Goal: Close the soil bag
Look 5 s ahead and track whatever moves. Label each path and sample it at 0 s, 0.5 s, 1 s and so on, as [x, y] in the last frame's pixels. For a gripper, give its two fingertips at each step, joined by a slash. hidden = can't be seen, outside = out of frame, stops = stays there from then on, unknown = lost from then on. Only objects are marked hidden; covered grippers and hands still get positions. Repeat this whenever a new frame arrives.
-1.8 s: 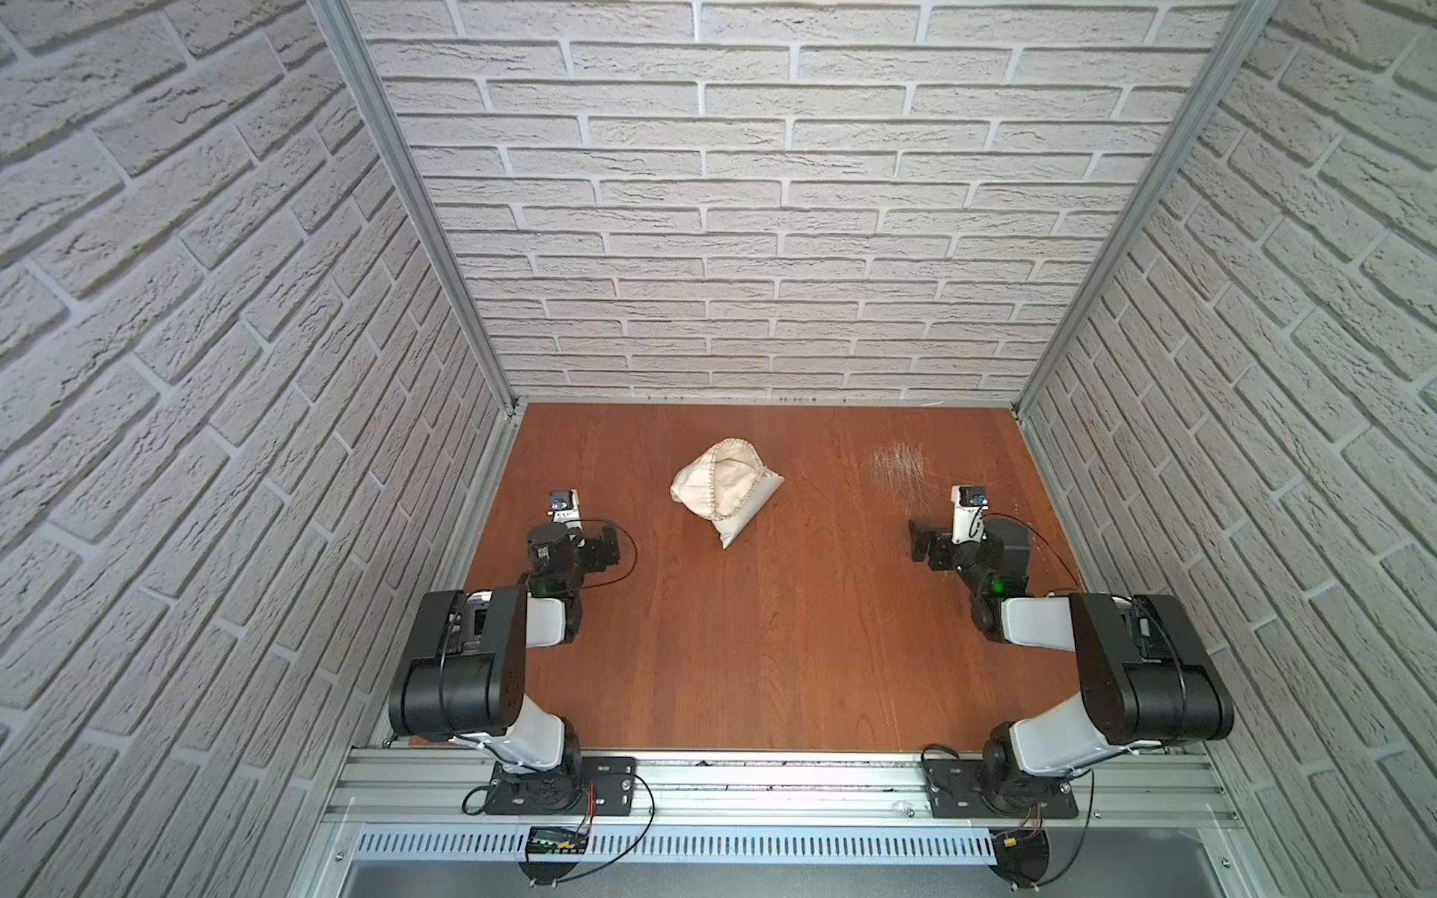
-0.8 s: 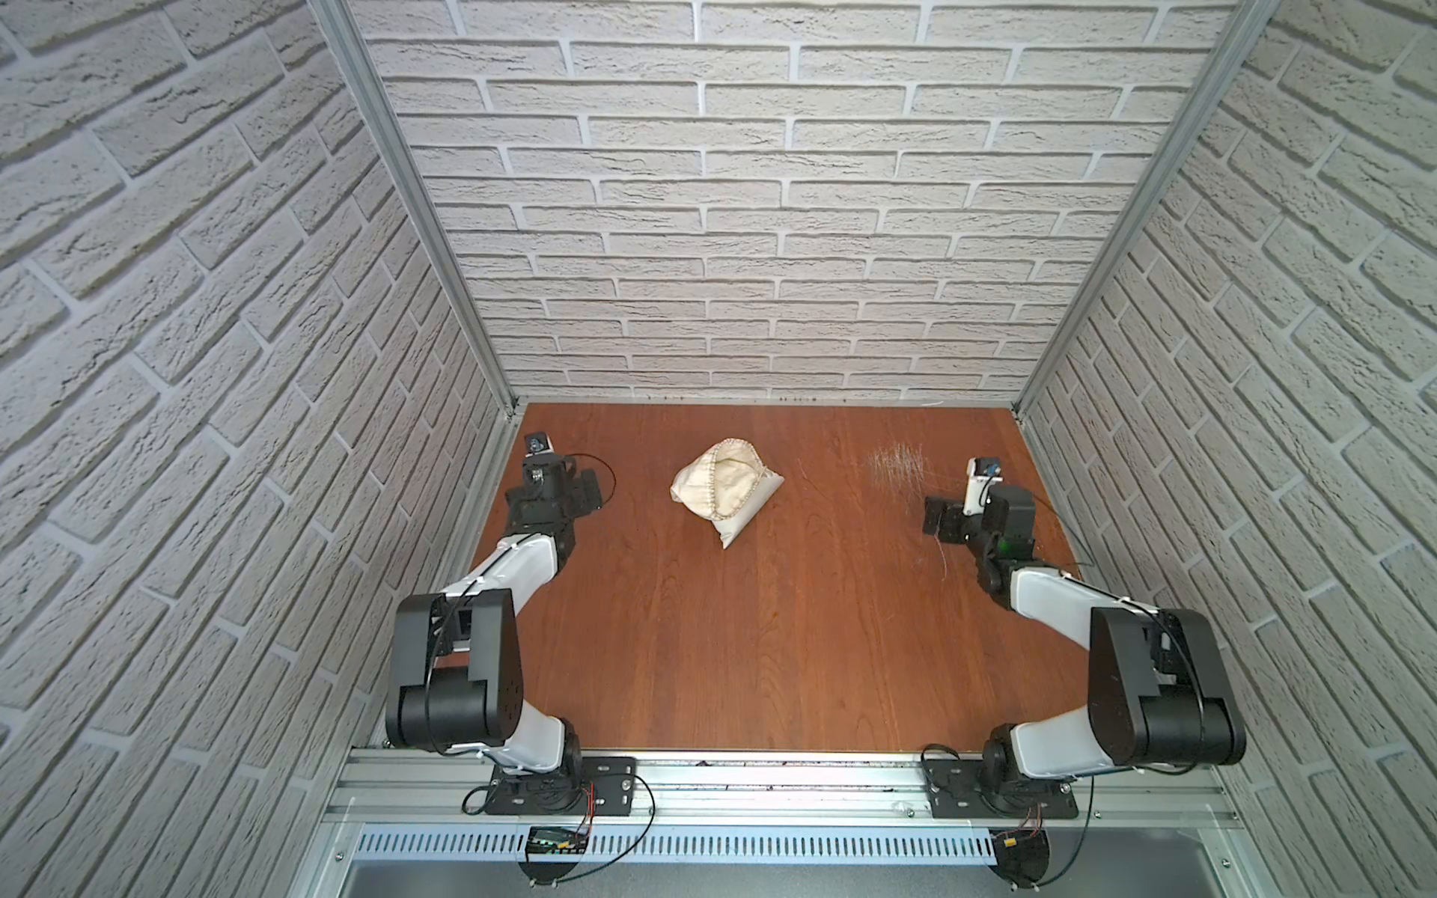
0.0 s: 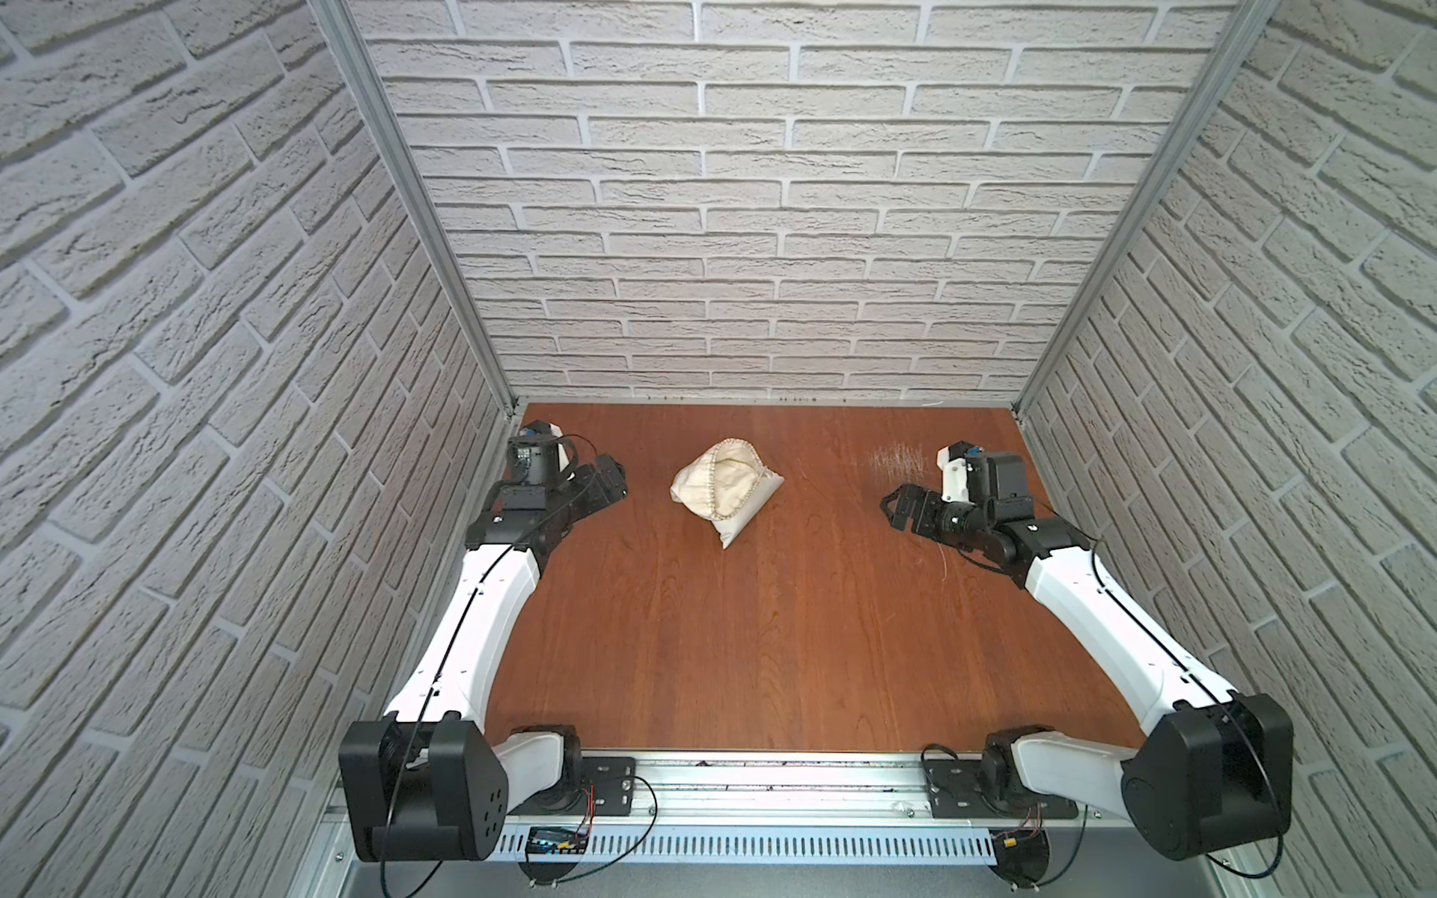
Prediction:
beige drawstring soil bag: [727, 487] [727, 487] [727, 487] [727, 487] [727, 487] [727, 487] [727, 487] [730, 489] [739, 492] [748, 496] [757, 496]
robot's left gripper: [578, 492]/[625, 469] [632, 493]/[682, 479] [670, 506]/[723, 496] [681, 504]/[733, 491] [686, 484]/[735, 475] [692, 475]/[726, 471] [702, 474]/[711, 473] [706, 474]/[707, 474] [721, 467]/[722, 467] [738, 470]/[739, 470] [750, 472]/[751, 471]
robot's right gripper: [881, 504]/[927, 519] [869, 515]/[914, 531] [870, 539]/[913, 555] [866, 544]/[909, 561] [860, 549]/[902, 564] [855, 551]/[896, 567] [853, 551]/[893, 566] [851, 553]/[891, 568] [844, 537]/[881, 554] [819, 494]/[850, 511] [791, 497]/[822, 513]

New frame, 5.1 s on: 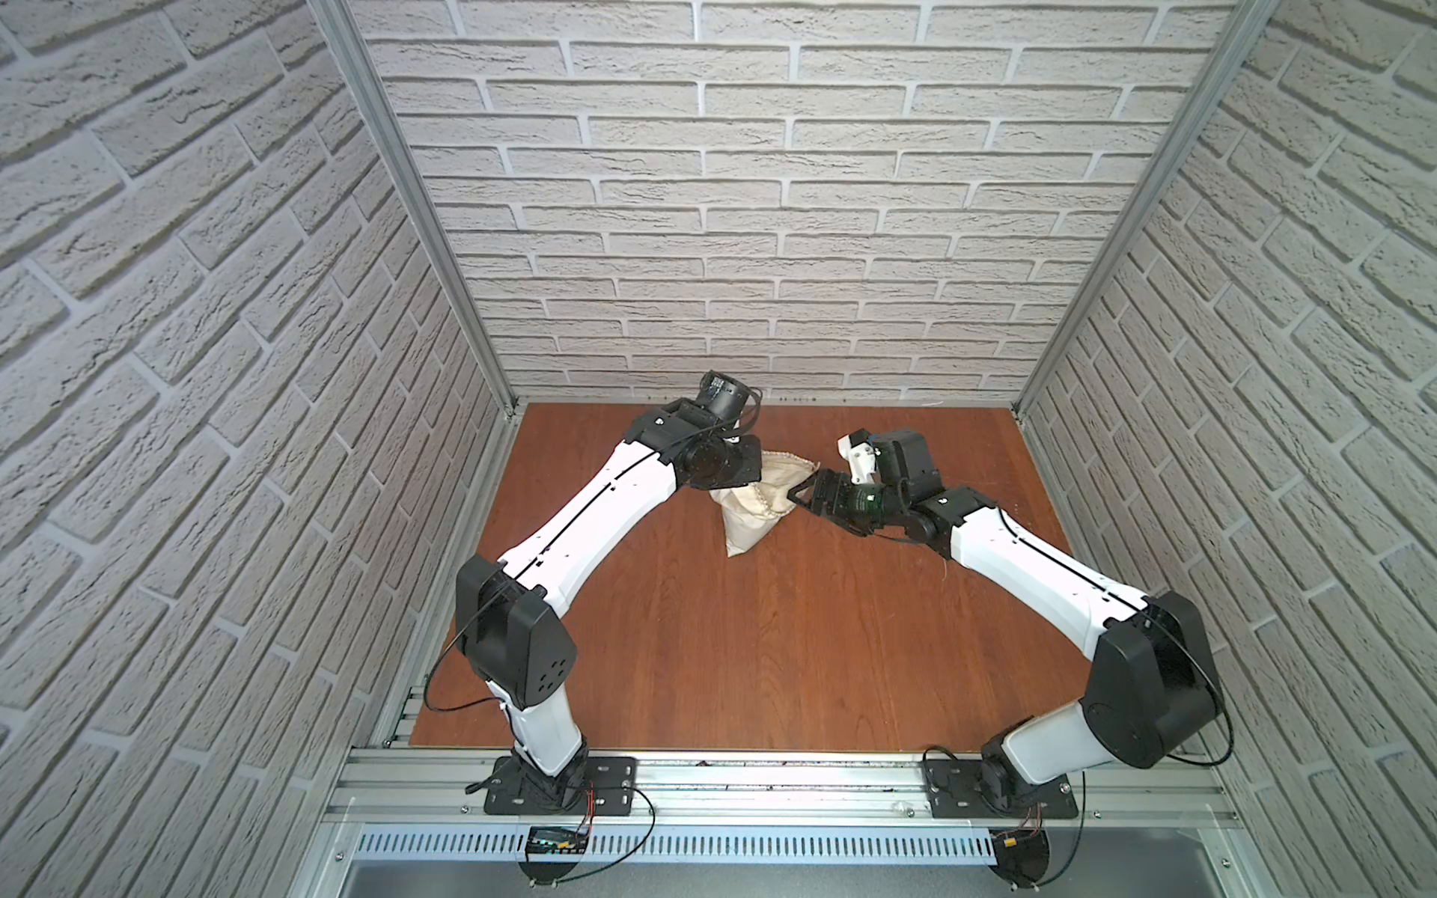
beige drawstring soil bag: [759, 496] [759, 496] [757, 480] [761, 519] [769, 548] [768, 552] stops
robot's left gripper: [752, 472]/[753, 471] [752, 474]/[753, 474] [721, 451]/[722, 450] [728, 457]/[729, 457] [743, 503]/[744, 503] [736, 505]/[738, 505] [733, 509]/[734, 508] [702, 511]/[756, 505] [725, 521]/[783, 523] [720, 538]/[748, 541] [710, 540]/[711, 540]
robot's right gripper: [788, 495]/[818, 511] [786, 497]/[790, 500] [791, 448]/[793, 448] [798, 478]/[800, 479] [806, 546]/[810, 547] [817, 504]/[862, 491] [773, 521]/[809, 500] [790, 509]/[791, 507] stops

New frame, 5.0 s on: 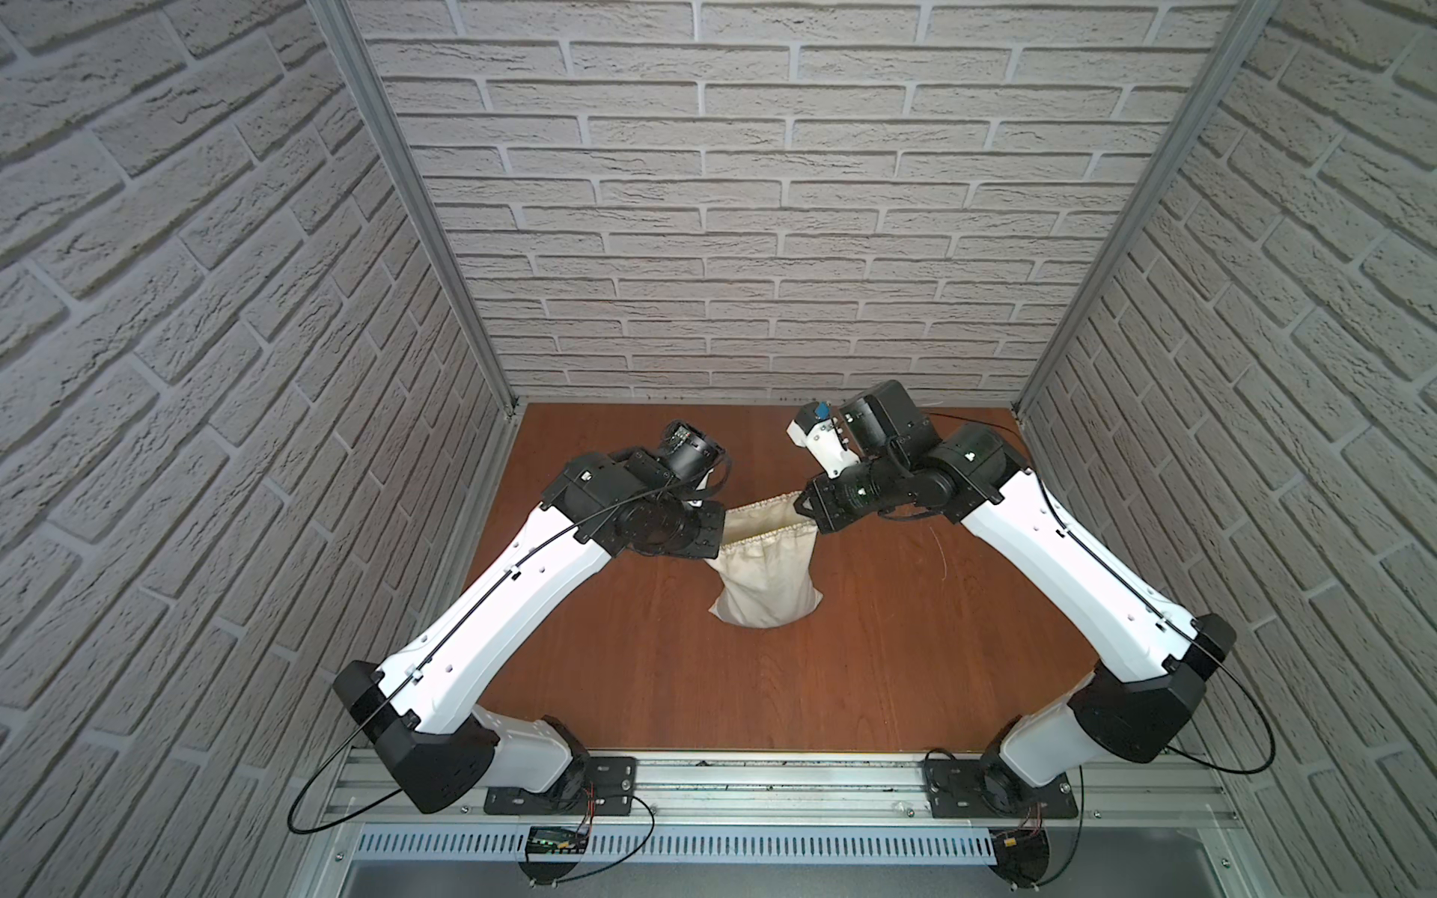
robot's left gripper: [710, 540]/[711, 540] [719, 517]/[720, 517] [716, 510]/[717, 510] [717, 511]/[718, 511] [717, 512]/[718, 512] [716, 512]/[717, 512] [716, 512]/[717, 512] [715, 513]/[716, 513] [712, 515]/[713, 515] [715, 513]/[716, 513] [720, 504]/[721, 504]
robot's right gripper: [800, 506]/[801, 505] [813, 505]/[815, 504] [839, 493]/[875, 486] [836, 532]/[867, 519] [812, 527]/[834, 508] [812, 553]/[831, 530] [806, 538]/[825, 516] [811, 519]/[816, 514] [833, 507]/[834, 506] [889, 497]/[891, 496] [884, 464]/[886, 462]

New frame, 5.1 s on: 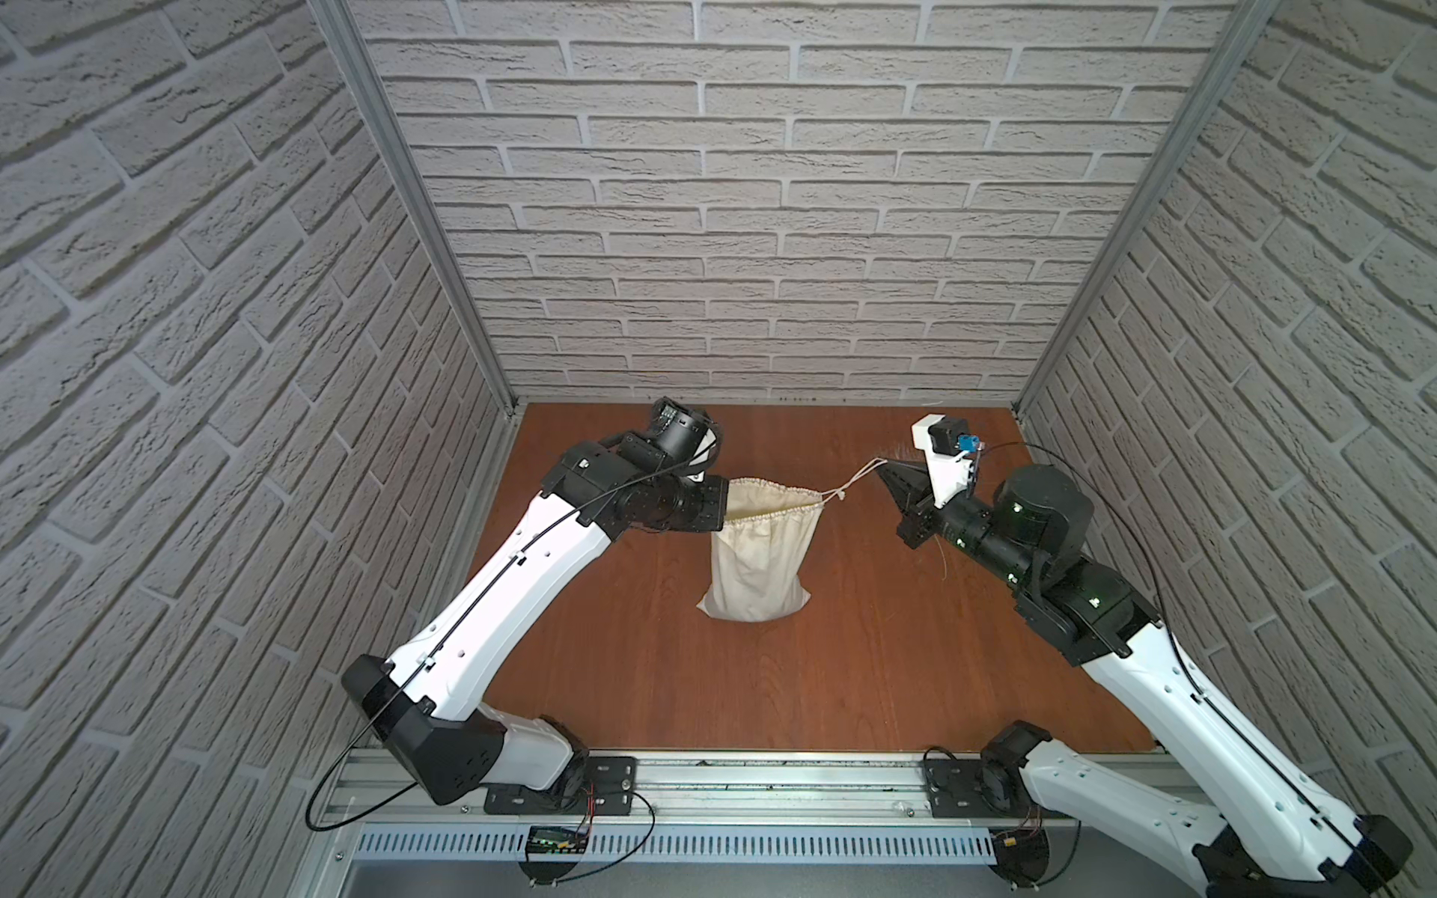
robot's left gripper: [721, 512]/[722, 512] [708, 515]/[729, 515] [711, 498]/[715, 498] [701, 498]/[702, 498] [705, 514]/[707, 514] [708, 517]/[709, 517] [712, 509]/[713, 509] [691, 498]/[727, 504] [707, 492]/[759, 512] [758, 498]/[805, 538] [795, 484]/[830, 530]
robot's right gripper: [877, 464]/[879, 462] [862, 469]/[864, 467] [847, 477]/[849, 476] [881, 446]/[884, 445] [887, 460]/[889, 459] [893, 468]/[895, 467] [896, 462]/[898, 461] [897, 458]/[899, 457] [886, 458]/[887, 457] stops

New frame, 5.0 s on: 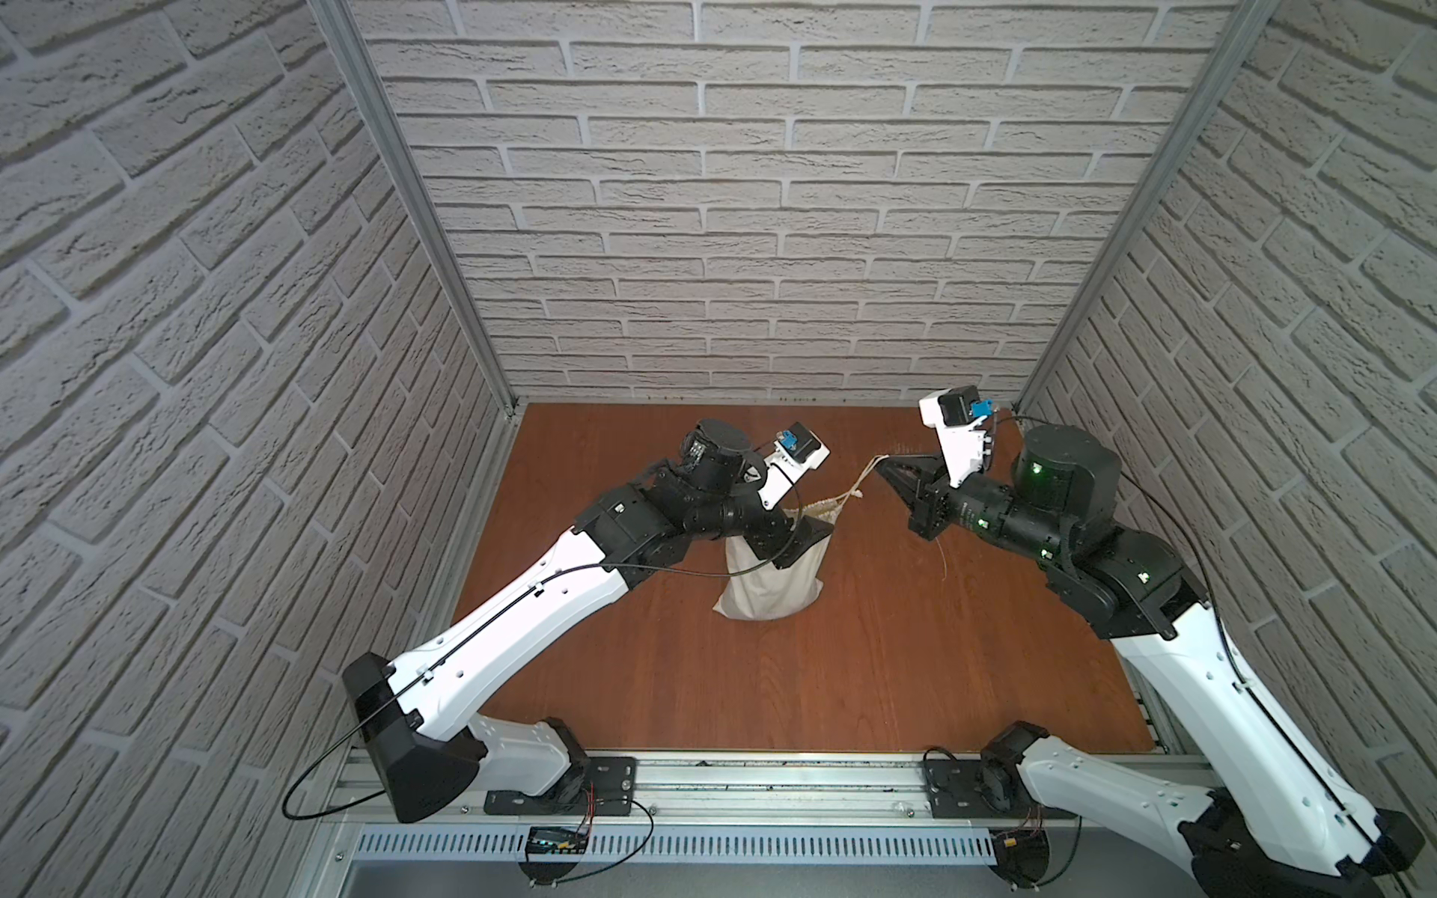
robot's left gripper: [795, 484]/[830, 530] [814, 479]/[844, 520] [823, 474]/[846, 507] [839, 483]/[846, 492] [850, 483]/[856, 492] [853, 487]/[854, 488] [849, 486]/[850, 488] [847, 476]/[849, 478] [853, 473]/[855, 476] [838, 468]/[840, 470] [806, 494]/[807, 495]
robot's right gripper: [877, 462]/[879, 460] [868, 452]/[870, 451] [862, 446]/[863, 445] [859, 447]/[861, 446] [859, 449]/[860, 448] [861, 447]/[863, 446] [861, 443]/[863, 442] [876, 440]/[878, 439] [907, 438]/[909, 437] [905, 429]/[907, 428] [968, 378]/[970, 378]

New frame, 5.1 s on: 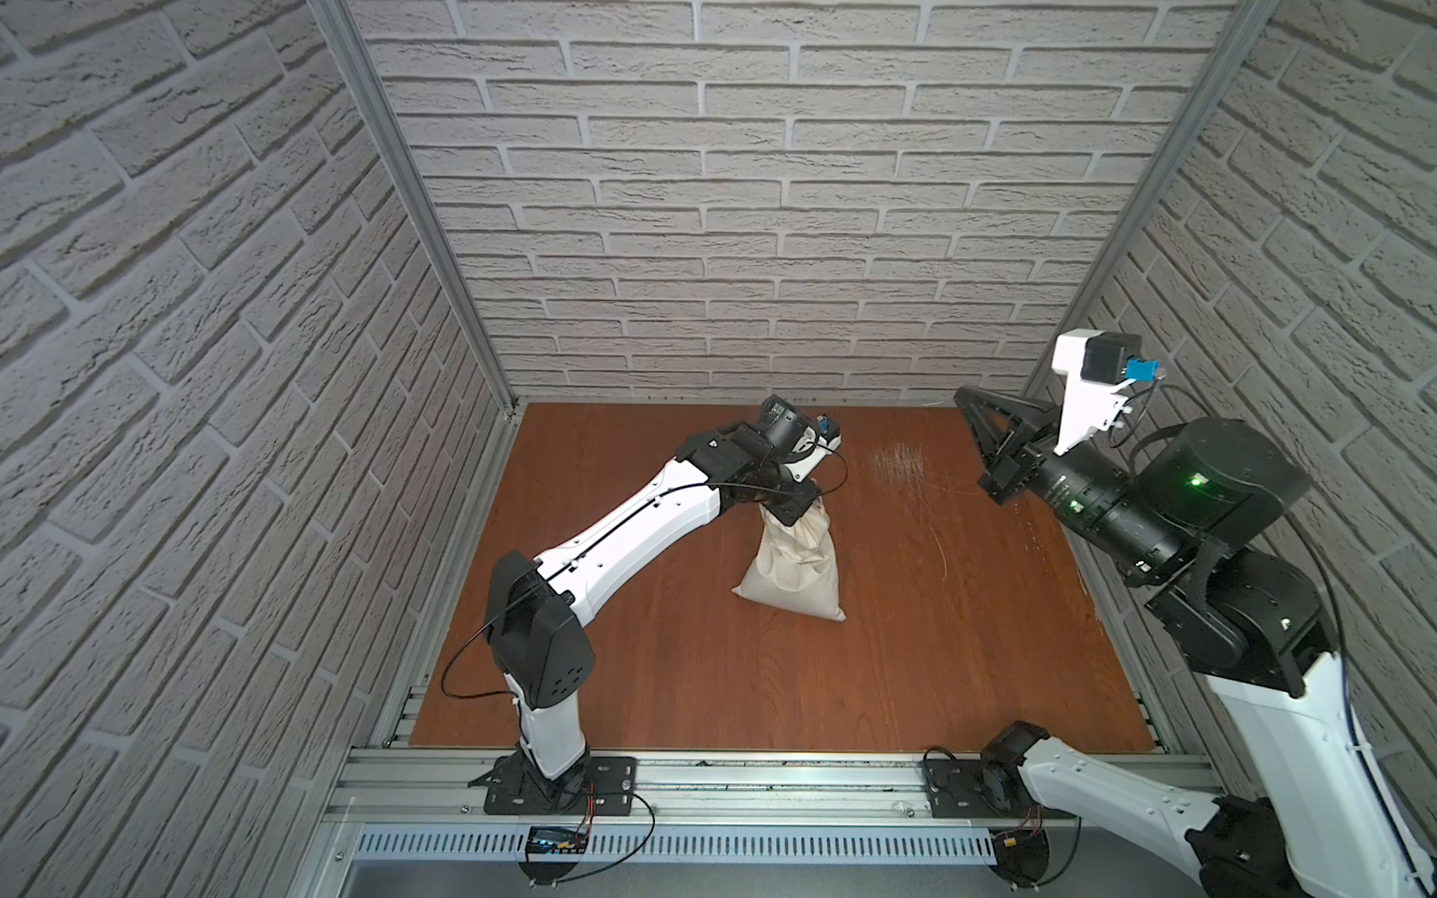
robot's left gripper: [805, 495]/[807, 496] [804, 497]/[805, 498] [808, 502]/[809, 503] [807, 506]/[808, 507] [803, 511]/[804, 512] [805, 513]/[806, 514] [821, 544]/[822, 545] [809, 561]/[810, 562] stops
robot's right gripper: [957, 391]/[959, 391] [860, 519]/[893, 508] [815, 510]/[840, 497] [804, 489]/[825, 478] [810, 480]/[812, 479] [842, 501]/[844, 500] [839, 564]/[846, 557] [828, 598]/[850, 576] [810, 573]/[827, 554] [811, 570]/[826, 552] [817, 555]/[833, 536]

